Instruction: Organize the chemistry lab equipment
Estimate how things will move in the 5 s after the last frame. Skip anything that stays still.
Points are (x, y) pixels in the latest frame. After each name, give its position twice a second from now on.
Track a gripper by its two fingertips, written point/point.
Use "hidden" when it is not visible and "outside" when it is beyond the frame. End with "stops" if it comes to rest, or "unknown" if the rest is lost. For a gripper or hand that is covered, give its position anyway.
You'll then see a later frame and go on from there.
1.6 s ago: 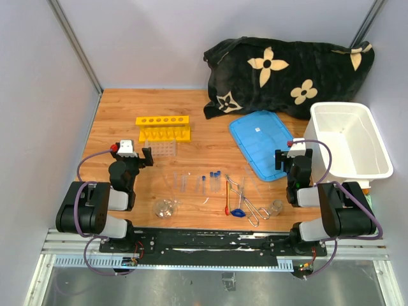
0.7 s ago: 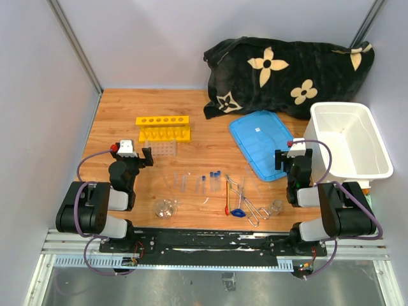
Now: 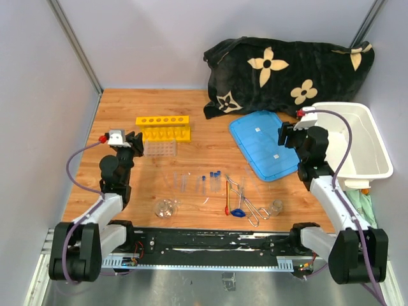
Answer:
clear glass test tube: (197, 185) (197, 185) (197, 185) (197, 185) (197, 185) (197, 185) (197, 185) (197, 185) (196, 185) (195, 185) (192, 171)
robot's left gripper: (135, 132)/(141, 132) (146, 122)/(146, 122) (156, 129)/(156, 129) (170, 136)/(170, 136) (179, 161)/(181, 161) (181, 171)/(192, 172) (190, 182)/(198, 184) (191, 185)/(197, 187) (192, 188)/(198, 189) (193, 189)/(194, 189) (189, 173)/(191, 173)
robot's right gripper: (279, 129)/(293, 127) (248, 121)/(248, 121) (221, 131)/(221, 131) (225, 144)/(226, 144) (238, 160)/(239, 160) (240, 163)/(240, 163) (241, 166)/(242, 165) (241, 166)/(242, 166) (241, 167)/(241, 166) (240, 167)/(241, 167) (217, 170)/(223, 168)

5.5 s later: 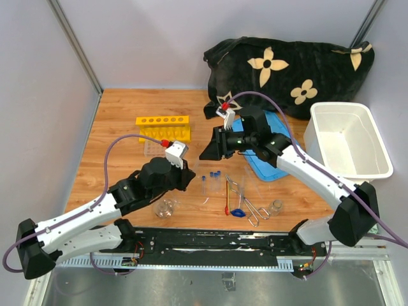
clear glass test tube: (194, 168) (192, 163) (192, 165) (193, 166) (194, 166) (193, 162) (191, 147) (192, 139) (190, 130) stops
robot's left gripper: (193, 172)/(195, 173) (190, 169)/(192, 170) (191, 170)/(193, 170) (192, 170)/(193, 171) (192, 171)/(193, 171) (186, 168)/(196, 172) (166, 163)/(185, 166) (153, 156)/(170, 156) (156, 154)/(172, 154) stops
robot's right gripper: (200, 158)/(204, 156) (196, 160)/(201, 158) (196, 158)/(200, 156) (194, 158)/(197, 157) (194, 157)/(195, 157) (193, 157)/(195, 157) (188, 139)/(190, 138) (184, 131)/(186, 130) (179, 117)/(180, 115) stops

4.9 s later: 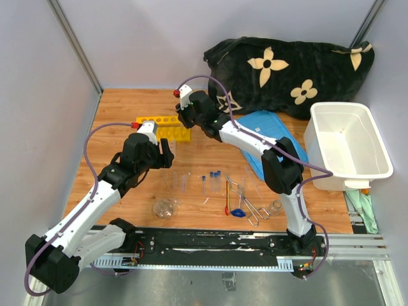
robot's left gripper: (157, 154)/(172, 155) (157, 154)/(172, 155) (157, 155)/(172, 155) (157, 156)/(172, 156) (157, 156)/(172, 157) (158, 158)/(173, 159) (165, 164)/(176, 165) (167, 179)/(176, 179) (168, 185)/(176, 184) (170, 183)/(178, 182) (170, 178)/(179, 177)
robot's right gripper: (179, 118)/(181, 117) (180, 117)/(182, 116) (179, 117)/(181, 116) (180, 121)/(181, 120) (180, 125)/(181, 124) (179, 128)/(183, 124) (198, 119)/(204, 116) (230, 139)/(236, 136) (234, 144)/(240, 141) stops

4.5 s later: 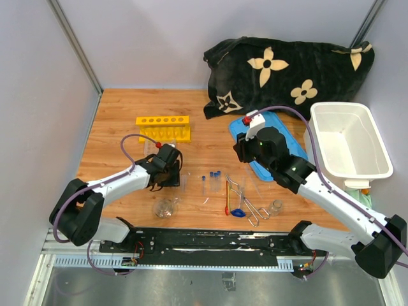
clear glass test tube: (175, 181) (175, 181) (175, 181) (176, 181) (176, 181) (177, 179) (179, 172) (185, 167) (188, 166) stops
robot's left gripper: (170, 183)/(178, 183) (170, 177)/(179, 177) (172, 178)/(180, 178) (173, 178)/(181, 178) (172, 181)/(178, 181) (175, 182)/(177, 182) (177, 170)/(179, 170) (186, 172)/(188, 172) (186, 168)/(188, 168) (189, 167)/(191, 168) (189, 167)/(191, 168)
robot's right gripper: (234, 146)/(240, 143) (234, 147)/(239, 144) (233, 147)/(239, 145) (233, 147)/(239, 145) (232, 148)/(238, 146) (231, 150)/(236, 147) (219, 151)/(226, 147) (195, 153)/(201, 149) (192, 159)/(196, 156) (190, 160)/(194, 157) (190, 160)/(192, 158)

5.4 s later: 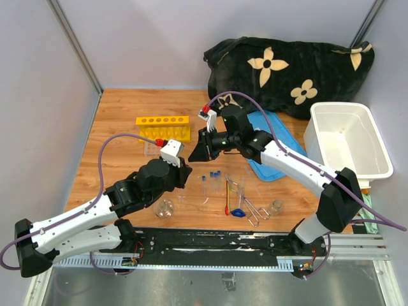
clear glass test tube: (190, 165) (189, 157) (185, 141) (179, 131) stops
robot's left gripper: (189, 166)/(192, 167) (175, 167)/(193, 171) (158, 158)/(174, 156) (153, 155)/(167, 153) (150, 157)/(165, 154) (150, 158)/(166, 155) (151, 158)/(167, 156) (157, 161)/(171, 159) (169, 178)/(180, 177) (170, 181)/(180, 181) (172, 180)/(182, 181)
robot's right gripper: (189, 159)/(190, 159) (188, 147)/(190, 146) (182, 133)/(183, 132) (170, 118)/(172, 116) (169, 119)/(170, 118) (170, 124)/(172, 122) (170, 124)/(173, 121) (182, 127)/(186, 124) (217, 128)/(222, 125) (225, 140)/(230, 137) (225, 141)/(230, 139)

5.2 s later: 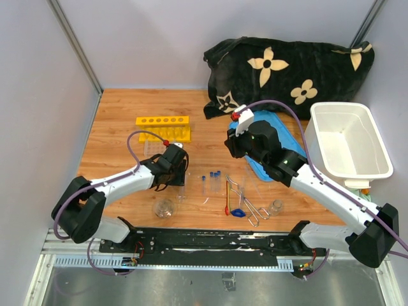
clear glass test tube: (182, 184) (182, 184) (182, 184) (181, 184) (180, 182) (178, 170) (179, 161) (182, 162) stops
robot's left gripper: (173, 180)/(182, 181) (173, 182)/(183, 183) (176, 184)/(183, 185) (177, 188)/(182, 188) (178, 185)/(179, 185) (176, 172)/(178, 172) (178, 165)/(180, 166) stops
robot's right gripper: (225, 142)/(230, 139) (225, 143)/(230, 140) (225, 144)/(229, 141) (224, 144)/(228, 142) (223, 145)/(227, 142) (215, 144)/(219, 141) (185, 151)/(189, 148) (181, 153)/(184, 150) stops

